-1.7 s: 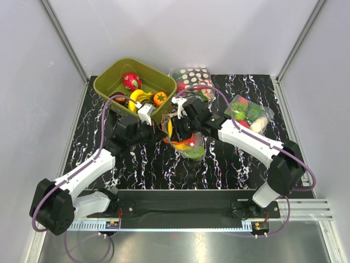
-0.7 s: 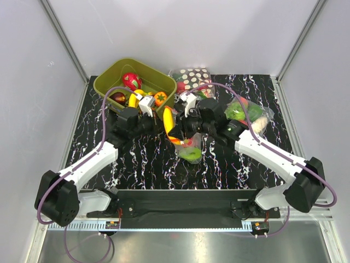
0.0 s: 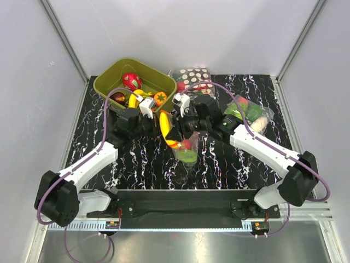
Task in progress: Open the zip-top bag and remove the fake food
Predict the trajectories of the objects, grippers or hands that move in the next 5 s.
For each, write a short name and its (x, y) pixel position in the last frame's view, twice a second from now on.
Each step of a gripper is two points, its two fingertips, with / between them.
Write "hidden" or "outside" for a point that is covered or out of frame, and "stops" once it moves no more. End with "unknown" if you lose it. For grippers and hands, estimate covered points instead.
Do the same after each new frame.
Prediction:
clear zip-top bag with orange zipper: (181, 140) (180, 139) (179, 138) (178, 138) (179, 138) (179, 138) (176, 138) (178, 143) (178, 146) stops
single yellow banana: (166, 130) (166, 131) (164, 133) (163, 133) (165, 130) (165, 128) (163, 126) (168, 111) (173, 92) (169, 75) (154, 91)
red toy fruit: (185, 144) (185, 143) (183, 142) (182, 143) (182, 143) (181, 143) (176, 144) (177, 147) stops
green toy vegetable: (187, 156) (187, 155) (185, 153) (184, 153) (183, 154) (180, 155) (175, 156) (174, 159) stops
robot's left gripper: (168, 127)/(168, 127) (167, 127)/(167, 127) (165, 126)/(165, 126) (166, 127)/(166, 127) (166, 126)/(166, 126) (170, 123)/(170, 123) (170, 127)/(170, 127) (172, 130)/(172, 130) (171, 134)/(171, 134) (165, 136)/(165, 136) (164, 137)/(164, 137)
robot's right gripper: (166, 137)/(170, 134) (167, 140)/(170, 136) (166, 142)/(168, 138) (165, 143)/(167, 139) (167, 142)/(169, 138) (164, 137)/(167, 133) (162, 139)/(164, 135) (163, 131)/(165, 126) (170, 108)/(174, 103) (164, 83)/(168, 80) (150, 89)/(158, 82)

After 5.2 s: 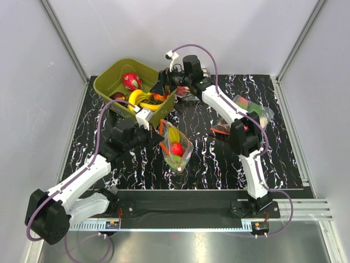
red toy fruit: (177, 149) (177, 149) (177, 149) (179, 148) (180, 147) (182, 147) (182, 147) (182, 141) (181, 126) (181, 94) (164, 89)
yellow starfruit: (174, 135) (174, 135) (173, 135) (171, 135) (170, 136) (170, 138) (171, 139) (175, 141) stops
robot's right gripper: (151, 91)/(160, 84) (174, 104)/(182, 95) (165, 139)/(169, 133) (172, 146)/(177, 142) (175, 146)/(182, 142) (175, 147)/(186, 141) (176, 148)/(185, 143) (171, 137)/(180, 131) (184, 125)/(194, 121) (180, 94)/(190, 91) (161, 88)/(170, 85)

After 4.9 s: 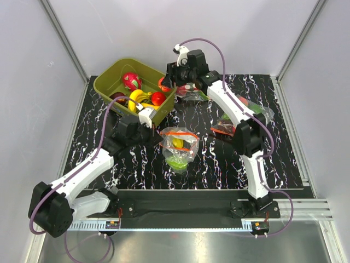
clear zip-top bag with orange zipper: (179, 148) (179, 148) (179, 148) (179, 149) (178, 149) (177, 148) (176, 147) (174, 148) stops
red toy fruit: (165, 84) (162, 101) stops
yellow starfruit: (178, 142) (178, 142) (178, 142) (177, 142) (176, 141) (173, 139) (170, 138) (168, 138) stops
robot's left gripper: (163, 139)/(163, 139) (163, 139)/(163, 139) (163, 139)/(163, 139) (163, 139)/(163, 139) (162, 138)/(162, 138) (162, 138)/(162, 138) (164, 137)/(164, 137) (164, 138)/(164, 138) (144, 138)/(157, 138) (139, 140)/(150, 137) (132, 142)/(142, 138)
robot's right gripper: (162, 84)/(171, 81) (158, 89)/(170, 85) (184, 96)/(193, 91) (178, 138)/(183, 136) (175, 148)/(180, 146) (174, 146)/(182, 142) (171, 147)/(180, 139) (167, 148)/(175, 139) stops

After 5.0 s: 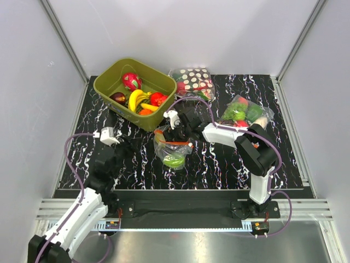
clear zip-top bag with orange zipper: (172, 147) (173, 147) (174, 147) (174, 146) (175, 144) (180, 147) (179, 148) (180, 148) (179, 148) (175, 148) (173, 148)
yellow starfruit: (166, 138) (166, 137) (167, 136) (171, 136) (169, 136) (173, 143) (172, 146) (172, 145) (172, 143) (174, 141) (177, 139)
robot's left gripper: (132, 141)/(141, 138) (147, 142)/(156, 138) (153, 141)/(161, 138) (162, 139)/(163, 138) (164, 138)/(164, 138) (159, 141)/(166, 139) (163, 148)/(167, 147) (165, 147)/(165, 147) (160, 146)/(160, 146) stops
robot's right gripper: (166, 149)/(174, 140) (166, 147)/(174, 139) (165, 146)/(173, 138) (164, 145)/(172, 137) (167, 141)/(171, 138) (171, 145)/(176, 141) (170, 146)/(175, 143) (172, 148)/(178, 145) (177, 150)/(183, 147) (178, 149)/(183, 146) (180, 143)/(184, 140)

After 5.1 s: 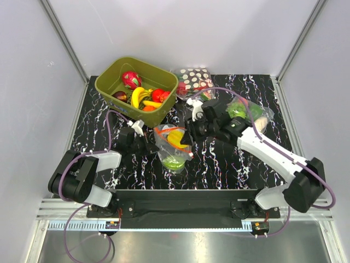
clear zip-top bag with orange zipper: (173, 148) (174, 148) (176, 147) (178, 147) (179, 146) (179, 146) (180, 145) (181, 145) stops
yellow starfruit: (178, 139) (180, 137) (162, 97) (154, 99) (155, 102) stops
robot's left gripper: (159, 148)/(159, 148) (159, 148)/(159, 148) (159, 148)/(159, 148) (160, 147)/(160, 147) (159, 147)/(159, 147) (159, 148)/(159, 148) (160, 146)/(160, 146) (168, 137)/(168, 137) (160, 132)/(168, 133) (161, 160)/(169, 161) (168, 164)/(176, 163)
robot's right gripper: (182, 142)/(186, 140) (186, 141)/(190, 138) (166, 95)/(170, 93) (153, 95)/(163, 90) (173, 93)/(181, 88) (186, 124)/(188, 123) (179, 138)/(181, 137) (175, 145)/(178, 144) (178, 149)/(182, 147) (178, 148)/(182, 146) (179, 151)/(183, 149)

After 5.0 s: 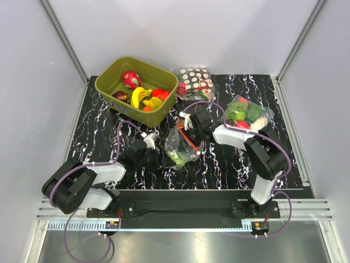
green toy vegetable: (176, 158) (177, 158) (177, 158) (177, 157) (178, 157) (177, 156) (186, 144) (200, 134) (187, 108) (169, 86) (155, 101)
robot's left gripper: (167, 164)/(175, 163) (173, 163)/(174, 162) (172, 162)/(172, 162) (172, 162)/(172, 162) (173, 160)/(173, 160) (172, 162)/(172, 162) (171, 160)/(171, 160) (169, 162)/(169, 162) (168, 161)/(168, 161) (167, 160)/(167, 160) (164, 160)/(167, 160)
robot's right gripper: (179, 151)/(183, 149) (179, 153)/(184, 151) (178, 159)/(185, 156) (177, 156)/(186, 154) (172, 156)/(181, 154) (173, 155)/(178, 153) (183, 141)/(189, 140) (198, 133)/(205, 132) (199, 106)/(206, 105) (163, 84)/(168, 82) (150, 88)/(162, 83)

